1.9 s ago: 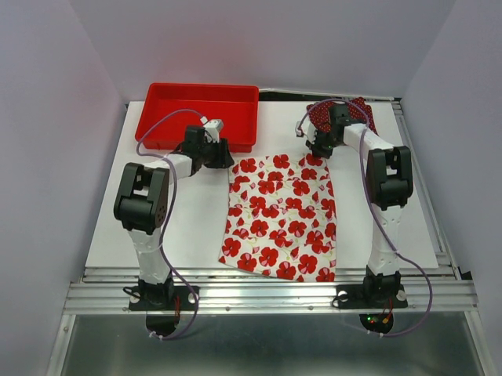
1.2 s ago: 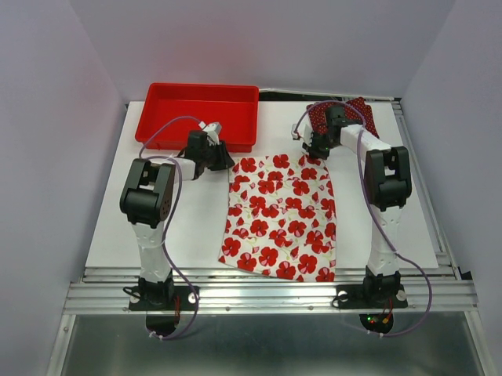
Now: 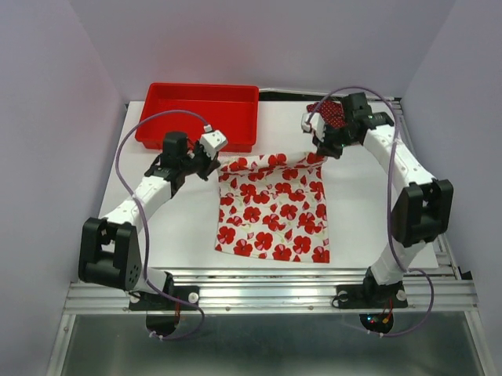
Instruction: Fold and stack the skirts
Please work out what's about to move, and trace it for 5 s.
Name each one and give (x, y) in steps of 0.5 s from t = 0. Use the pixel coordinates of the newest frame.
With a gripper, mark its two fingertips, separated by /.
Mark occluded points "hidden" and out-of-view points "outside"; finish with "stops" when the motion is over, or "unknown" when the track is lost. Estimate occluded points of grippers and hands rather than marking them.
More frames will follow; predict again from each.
white skirt with red flowers: (273, 208) (273, 209) (273, 210) (273, 210) (273, 210) (273, 209) (272, 205) (273, 212) (273, 208) (271, 193) (271, 191)
robot's left gripper: (220, 164)/(220, 164) (223, 204)/(223, 204) (216, 200)/(217, 203) (216, 186)/(218, 204) (223, 186)/(222, 199) (222, 198)/(222, 198) (227, 167)/(227, 167) (226, 193)/(226, 193) (231, 207)/(231, 207) (227, 180)/(227, 180) (222, 185)/(222, 185)
robot's right gripper: (316, 155)/(316, 155) (307, 206)/(307, 206) (306, 196)/(306, 196) (306, 196)/(306, 196) (307, 197)/(307, 197) (307, 196)/(307, 196) (311, 161)/(311, 161) (319, 190)/(319, 190) (314, 210)/(314, 210) (309, 177)/(309, 177) (316, 189)/(316, 189)

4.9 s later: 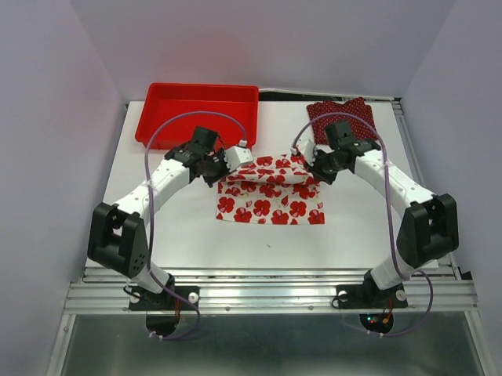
robot's left gripper: (222, 178)/(222, 178) (222, 203)/(222, 203) (223, 197)/(223, 197) (222, 202)/(222, 202) (219, 200)/(222, 211) (232, 200)/(232, 200) (239, 214)/(239, 214) (240, 180)/(240, 180) (237, 170)/(237, 170) (234, 180)/(234, 180) (251, 186)/(251, 186)
robot's right gripper: (315, 180)/(315, 180) (314, 206)/(314, 206) (315, 194)/(315, 194) (318, 210)/(318, 210) (317, 220)/(321, 206) (299, 198)/(301, 195) (309, 220)/(311, 218) (310, 185)/(314, 179) (282, 160)/(284, 159) (277, 160)/(280, 159) (280, 152)/(287, 147)

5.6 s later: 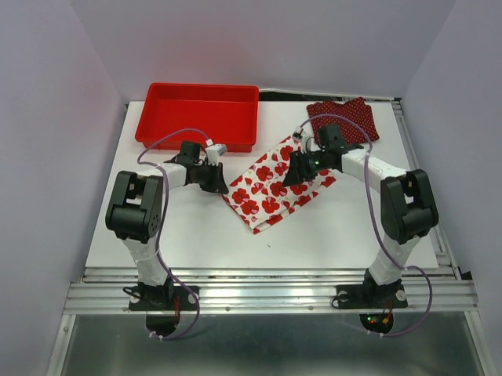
white skirt with red flowers: (279, 184) (278, 189) (277, 190) (277, 190) (276, 191) (273, 193) (274, 189) (275, 187) (276, 194) stops
robot's left gripper: (228, 192)/(228, 192) (246, 214)/(248, 215) (245, 200)/(246, 214) (247, 225)/(243, 233) (252, 220)/(252, 220) (248, 227)/(248, 227) (251, 231)/(247, 239) (260, 228)/(260, 229) (257, 231)/(257, 231) (255, 236)/(255, 236) (269, 211)/(269, 211)
robot's right gripper: (282, 185)/(289, 182) (290, 191)/(296, 187) (285, 197)/(290, 195) (288, 210)/(294, 208) (289, 209)/(294, 208) (292, 209)/(299, 205) (289, 197)/(296, 193) (286, 200)/(292, 197) (283, 184)/(289, 181) (283, 182)/(290, 178) (280, 189)/(286, 186)

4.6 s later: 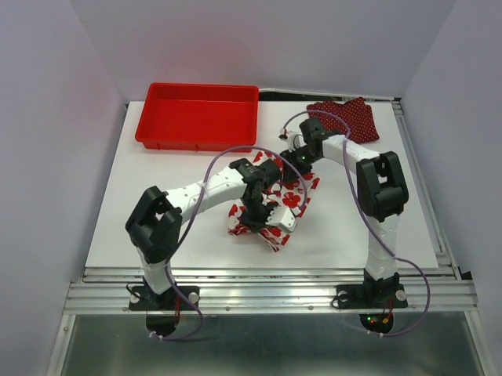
white skirt with red flowers: (275, 200) (276, 196) (275, 196) (275, 195) (276, 194) stops
robot's left gripper: (257, 233)/(257, 233) (271, 204)/(271, 204) (269, 197)/(269, 197) (270, 197)/(270, 197) (270, 195)/(270, 195) (278, 180)/(278, 180) (287, 179)/(287, 179) (289, 187)/(289, 187) (290, 185)/(287, 189) (298, 166)/(291, 179) (264, 180)/(263, 188)
robot's right gripper: (283, 184)/(289, 180) (279, 192)/(284, 189) (278, 197)/(283, 194) (281, 173)/(290, 168) (286, 179)/(291, 177) (284, 181)/(289, 179) (282, 183)/(287, 181) (282, 183)/(286, 181) (282, 183)/(287, 181) (283, 182)/(288, 179) (282, 166)/(287, 163)

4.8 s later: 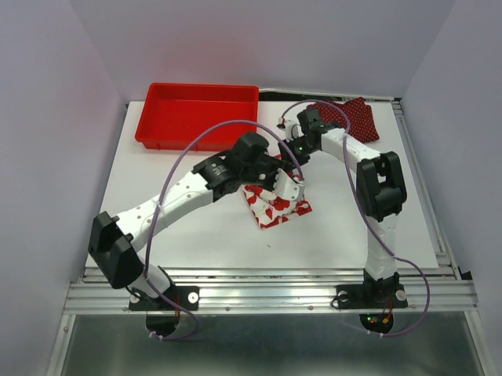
robot's left gripper: (283, 167)/(280, 177) (259, 196)/(257, 203) (263, 194)/(261, 200) (264, 190)/(264, 190) (267, 162)/(267, 162) (269, 158)/(269, 158) (270, 157)/(270, 157) (274, 156)/(274, 156) (280, 157)/(280, 157) (281, 163)/(281, 163) (285, 161)/(285, 161)
robot's right gripper: (281, 173)/(287, 170) (282, 168)/(288, 165) (283, 174)/(288, 171) (283, 174)/(288, 172) (283, 174)/(286, 172) (288, 168)/(293, 166) (298, 161)/(302, 160) (294, 170)/(295, 170) (294, 171)/(294, 171) (296, 169)/(298, 169) (300, 162)/(303, 163)

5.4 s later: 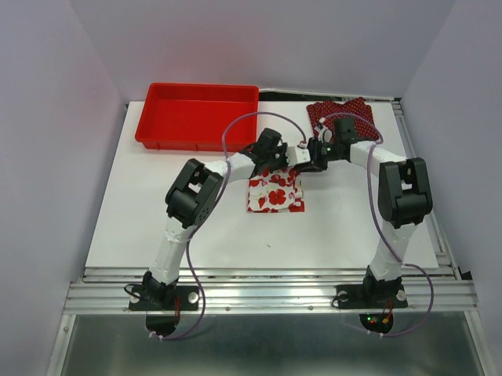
white skirt with red flowers: (275, 182) (276, 181) (280, 180) (286, 178) (287, 177) (287, 177) (290, 179) (294, 179) (297, 181) (308, 195) (308, 195)
robot's left gripper: (285, 161)/(285, 161) (284, 160)/(284, 162) (258, 134)/(263, 141) (271, 165)/(274, 166) (268, 162)/(270, 161) (264, 168)/(267, 166) (265, 112)/(276, 120) (266, 139)/(271, 145) (270, 151)/(272, 153) (265, 192)/(265, 192) (262, 170)/(268, 175)
robot's right gripper: (293, 168)/(296, 170) (288, 176)/(290, 178) (292, 172)/(294, 173) (296, 170)/(299, 170) (297, 171)/(299, 170) (298, 171)/(300, 170) (300, 173)/(303, 171) (300, 159)/(309, 155) (334, 156)/(346, 156) (354, 180)/(368, 185) (340, 197)/(351, 206)

